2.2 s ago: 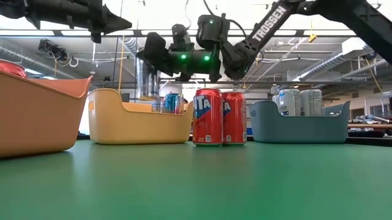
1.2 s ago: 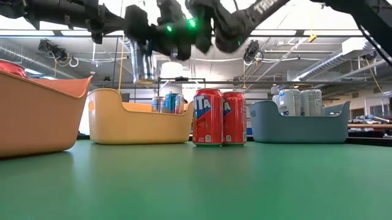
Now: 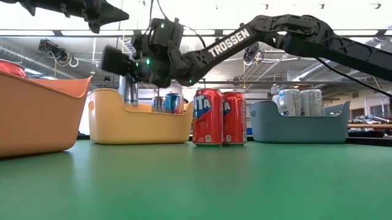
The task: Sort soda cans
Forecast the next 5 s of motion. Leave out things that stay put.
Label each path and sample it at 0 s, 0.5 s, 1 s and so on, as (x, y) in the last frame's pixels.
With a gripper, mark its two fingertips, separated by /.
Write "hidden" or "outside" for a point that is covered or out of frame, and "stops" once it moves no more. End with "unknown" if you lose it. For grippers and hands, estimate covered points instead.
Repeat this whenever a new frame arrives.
slim silver can: (129, 84) (132, 96) (131, 98) (126, 87) (139, 58) (160, 32) (177, 36) (190, 59) (187, 81) (185, 103) (191, 108)
robot's left gripper: (129, 17)/(129, 17) (129, 18)/(129, 18) (129, 18)/(129, 18) (129, 17)/(129, 17) outside outside outside outside (176, 23)/(176, 23) (174, 25)/(174, 25) (173, 31)/(171, 27)
robot's right gripper: (123, 67)/(136, 71) (128, 79)/(141, 82) (123, 79)/(138, 83) (112, 76)/(126, 77) (124, 33)/(137, 33) (146, 9)/(152, 16) outside/(167, 14) (179, 33)/(183, 45) (172, 61)/(176, 71) (172, 82)/(177, 91) (170, 83)/(179, 97)

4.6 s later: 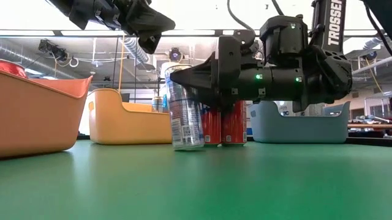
slim silver can: (184, 108) (192, 108) (192, 108) (195, 109) (195, 109) (195, 109) (195, 109) (189, 95) (183, 80) (172, 68) (145, 74)
robot's left gripper: (174, 25)/(174, 25) (175, 35)/(172, 29) (193, 72)/(187, 46) (199, 75)/(195, 50) (197, 77)/(193, 57) (193, 77)/(191, 57) (195, 93)/(196, 78) (202, 88)/(205, 73) (200, 83)/(200, 74) (183, 46)/(183, 35) (146, 61)/(152, 59)
robot's right gripper: (172, 81)/(177, 91) (170, 83)/(179, 96) (170, 84)/(178, 97) stops

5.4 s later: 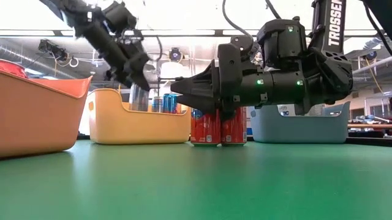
slim silver can: (138, 105) (138, 109) (138, 113) (137, 117) stops
red Fanta can: (206, 118) (206, 118) (206, 118) (206, 118) (206, 118) (206, 118) (206, 118) (206, 118) (203, 114) (190, 95) (125, 28)
robot's left gripper: (140, 91)/(148, 90) (138, 102)/(146, 100) (135, 102)/(144, 101) (132, 103)/(146, 103) (133, 94)/(146, 93) (142, 56)/(150, 48) (160, 53)/(160, 43) (160, 25)/(159, 15) (135, 21)/(132, 10) (135, 22)/(134, 11) outside
robot's right gripper: (171, 89)/(177, 99) (172, 89)/(177, 99) (172, 90)/(177, 99) (172, 90)/(177, 99) (172, 89)/(177, 99) (174, 70)/(178, 79) (216, 42)/(218, 51) (207, 71)/(212, 78) (200, 102)/(203, 102) (189, 87)/(191, 90) outside/(128, 10)

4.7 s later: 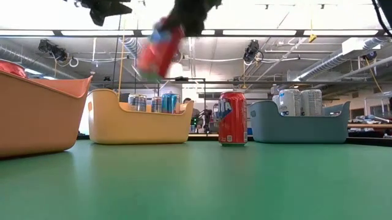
red Fanta can: (160, 49) (101, 13) (75, 41) (91, 65) (107, 89) hidden hidden hidden hidden hidden hidden
orange plastic bin: (36, 112) (36, 112) (36, 112) (39, 105) (42, 98) (56, 91) (66, 85) stops
robot's left gripper: (133, 12)/(132, 2) outside outside outside outside outside outside (115, 0)/(115, 0) (115, 2)/(114, 2) (124, 20)/(124, 20) (125, 21)/(125, 21)
robot's right gripper: (161, 35)/(165, 46) outside/(110, 7) (78, 14)/(87, 30) (73, 38)/(82, 52) (101, 65)/(105, 75) (127, 85)/(129, 88) (122, 95)/(126, 96) (119, 62)/(123, 66) (190, 15)/(192, 20) (225, 47)/(225, 48) (227, 73)/(228, 79)

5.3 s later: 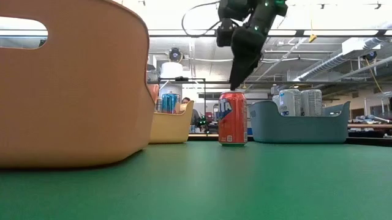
red Fanta can: (233, 119) (230, 119) (209, 80) (203, 58) (204, 52) (203, 50) (198, 37) (184, 56) hidden hidden hidden
orange plastic bin: (67, 87) (67, 87) (67, 87) (67, 87) (67, 87) (89, 86) (143, 89) (186, 95) (203, 97) stops
robot's left gripper: (125, 23)/(125, 23) (126, 24)/(126, 24) (109, 30)/(109, 30) (18, 37)/(18, 37) outside (1, 74)/(1, 74) (75, 95)/(75, 95) (123, 100)/(123, 100) (137, 103)/(137, 103) (137, 102)/(137, 102) (139, 100)/(139, 100)
robot's right gripper: (230, 83)/(231, 89) (227, 102)/(229, 106) (209, 62)/(207, 74) (201, 25)/(199, 40) (205, 27)/(203, 41) (203, 25)/(201, 40) (202, 11)/(200, 31) (187, 27)/(186, 45) (168, 63)/(170, 75) (159, 91)/(163, 97) (162, 52)/(165, 66)

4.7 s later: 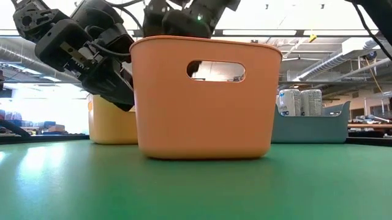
robot's left gripper: (138, 101)/(138, 101) (139, 97)/(139, 97) (143, 95)/(143, 95) (127, 66)/(127, 66) (113, 35)/(113, 35) (110, 33)/(110, 33) (110, 32)/(110, 32) (113, 24)/(113, 24) (113, 22)/(113, 22) (115, 27)/(115, 27) (123, 41)/(123, 41)
robot's right gripper: (158, 92)/(162, 99) (182, 23)/(182, 42) outside/(298, 22) outside outside outside outside (371, 23)/(357, 41) (220, 13)/(220, 21) (181, 58)/(181, 60) (175, 70)/(176, 71)

